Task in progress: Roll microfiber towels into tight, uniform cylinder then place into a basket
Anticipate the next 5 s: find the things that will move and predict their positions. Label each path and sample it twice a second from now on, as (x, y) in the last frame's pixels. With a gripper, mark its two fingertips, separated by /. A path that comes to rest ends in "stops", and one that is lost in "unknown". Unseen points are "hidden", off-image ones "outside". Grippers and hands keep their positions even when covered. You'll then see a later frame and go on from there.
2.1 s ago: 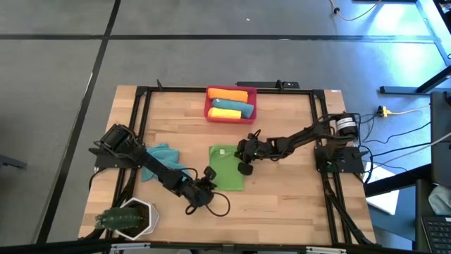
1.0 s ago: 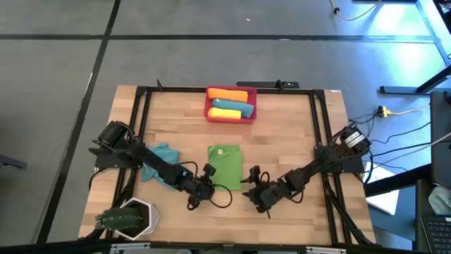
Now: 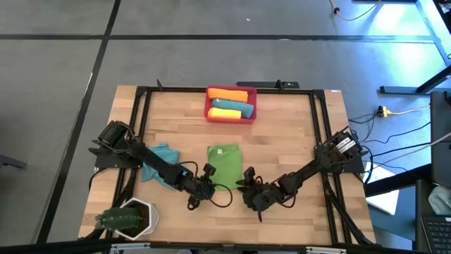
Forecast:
green microfiber towel: (225, 167) (225, 167) (225, 167) (227, 170) (225, 180) (224, 181) (223, 187) (220, 179) (219, 173) (219, 171) (221, 170)
robot's left gripper: (215, 187)/(215, 187) (215, 187)/(215, 187) (215, 187)/(215, 187) (213, 190)/(213, 190) (208, 199)/(208, 199) (205, 197)/(205, 197) (205, 203)/(205, 203) (205, 193)/(205, 193) (203, 187)/(203, 187) (204, 185)/(204, 186) (207, 176)/(205, 182)
robot's right gripper: (239, 187)/(238, 183) (242, 190)/(238, 182) (242, 187)/(240, 182) (240, 192)/(240, 191) (239, 205)/(239, 204) (237, 202)/(237, 202) (235, 211)/(235, 211) (235, 199)/(235, 199) (234, 188)/(234, 188) stops

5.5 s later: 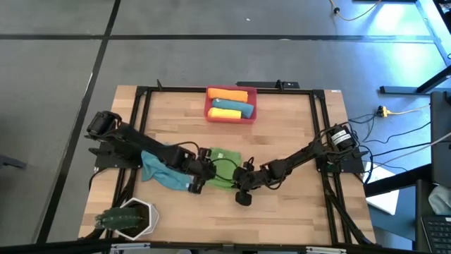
green microfiber towel: (223, 169) (223, 168) (224, 168) (223, 168) (222, 170) (223, 172) (223, 174) (223, 177) (221, 179) stops
robot's left gripper: (211, 170)/(209, 178) (212, 183)/(208, 190) (214, 177)/(211, 184) (213, 181)/(213, 181) (211, 187)/(211, 187) (214, 192)/(214, 192) (218, 188)/(218, 188) (216, 190)/(216, 190) (215, 193)/(215, 193) (214, 192)/(214, 193) (211, 185)/(209, 190)
robot's right gripper: (235, 188)/(235, 188) (235, 188)/(235, 188) (235, 188)/(235, 188) (234, 189)/(234, 186) (238, 189)/(239, 182) (236, 202)/(234, 194) (234, 200)/(233, 188) (232, 197)/(231, 188) (228, 196)/(228, 192) stops

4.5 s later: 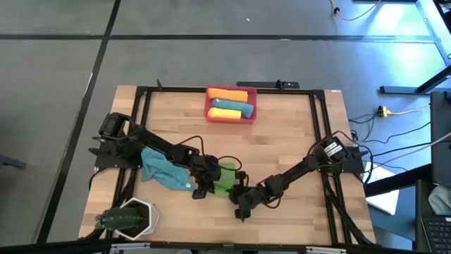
robot's left gripper: (214, 192)/(214, 193) (211, 185)/(209, 190) (210, 184)/(207, 189) (212, 190)/(210, 195) (213, 181)/(210, 186) (208, 188)/(208, 188) (208, 186)/(208, 186) (209, 185)/(209, 185) (210, 183)/(209, 186) (213, 179)/(210, 186) (214, 180)/(211, 188)
robot's right gripper: (227, 195)/(227, 194) (227, 193)/(227, 192) (225, 193)/(225, 193) (225, 193)/(225, 192) (226, 192)/(226, 192) (227, 193)/(228, 190) (226, 196)/(226, 188) (225, 192)/(225, 191) (227, 183)/(227, 183) stops

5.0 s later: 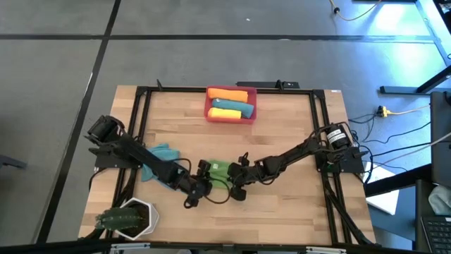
green microfiber towel: (220, 174) (221, 174) (221, 173) (220, 174) (220, 173) (220, 170) (220, 168) (219, 167) stops
robot's left gripper: (214, 180)/(211, 188) (215, 177)/(212, 185) (214, 179)/(214, 179) (214, 184)/(214, 184) (215, 180)/(215, 180) (214, 178)/(214, 178) (216, 174)/(215, 175) (216, 166)/(215, 172) (219, 174)/(216, 183) (218, 170)/(216, 178) (218, 164)/(216, 171)
robot's right gripper: (230, 181)/(230, 181) (230, 182)/(230, 181) (229, 182)/(230, 181) (228, 182)/(229, 176) (227, 190)/(227, 184) (224, 181)/(225, 175) (228, 172)/(229, 168) stops

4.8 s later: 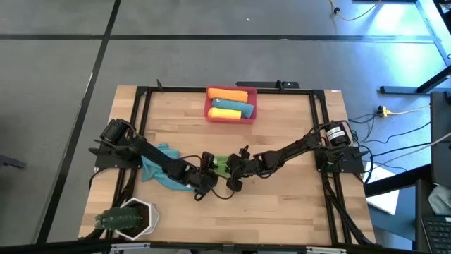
robot's left gripper: (218, 166)/(216, 174) (217, 168)/(216, 169) (217, 175)/(217, 176) (217, 175)/(217, 175) (217, 176)/(216, 176) (215, 175)/(215, 175) (218, 171)/(218, 175) (218, 154)/(218, 163) (216, 164)/(214, 175) (218, 163)/(215, 173) (217, 158)/(214, 168)
robot's right gripper: (229, 173)/(229, 172) (228, 174)/(229, 172) (230, 173)/(230, 171) (230, 178)/(230, 176) (226, 183)/(226, 181) (223, 174)/(223, 173) (224, 170)/(224, 169) stops

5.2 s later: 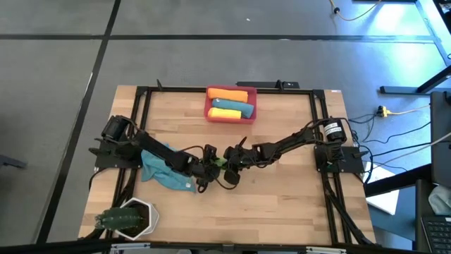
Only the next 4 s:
green microfiber towel: (221, 164) (221, 164) (224, 140) (228, 116) (231, 92) (229, 98) (228, 102) stops
robot's left gripper: (217, 158)/(214, 166) (215, 165)/(215, 166) (217, 148)/(217, 148) (217, 102)/(217, 103) (229, 92)/(229, 93) (227, 104)/(227, 106) (226, 98)/(225, 106) (227, 96)/(226, 105) (213, 124)/(212, 132)
robot's right gripper: (224, 170)/(225, 168) (224, 171)/(225, 169) (241, 152)/(241, 150) (246, 141)/(247, 139) (247, 132)/(248, 130) (248, 128)/(249, 126) (248, 127)/(249, 125) (248, 129)/(249, 127) (249, 137)/(249, 135)

